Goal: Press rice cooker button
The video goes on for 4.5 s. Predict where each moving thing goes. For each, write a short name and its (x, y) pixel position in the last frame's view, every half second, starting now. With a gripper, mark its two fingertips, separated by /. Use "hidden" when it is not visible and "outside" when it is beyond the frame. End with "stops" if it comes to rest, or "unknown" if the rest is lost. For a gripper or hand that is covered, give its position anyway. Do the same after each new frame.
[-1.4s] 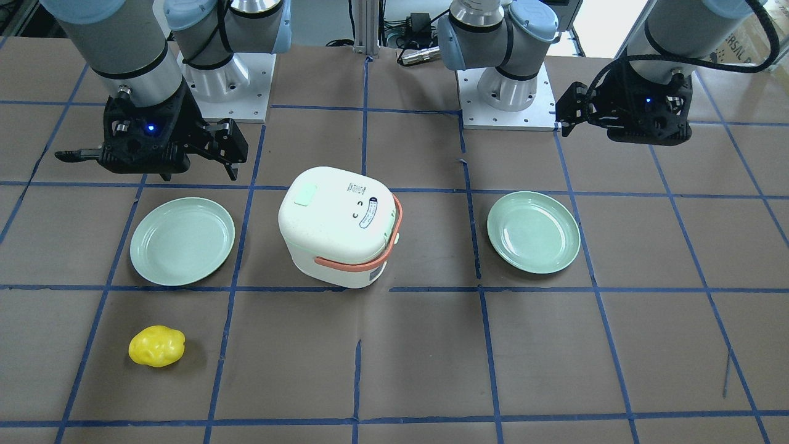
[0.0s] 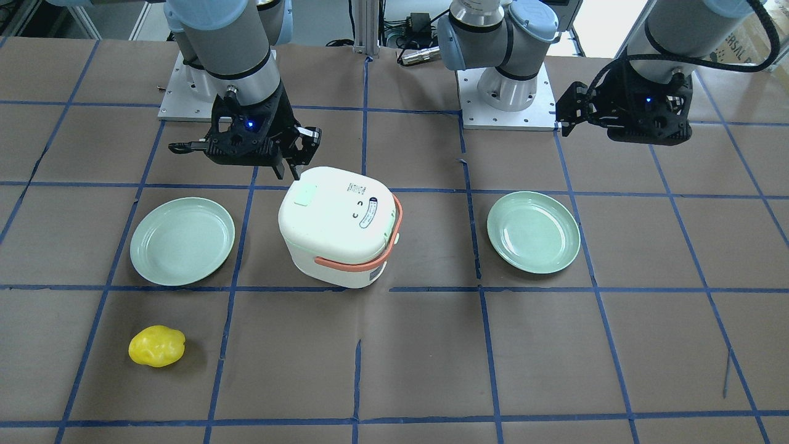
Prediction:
white rice cooker lid: (338, 212) (338, 212) (338, 212) (338, 212) (338, 212) (351, 206) (367, 198) (382, 191) stops
robot's right gripper: (300, 173)/(277, 173) (291, 177)/(291, 177) (299, 185)/(299, 185) (302, 194)/(302, 194) (303, 197)/(303, 197) (303, 198)/(303, 198) (306, 193)/(294, 193) (298, 165)/(238, 162) (238, 171)/(170, 172) (231, 172)/(162, 175)

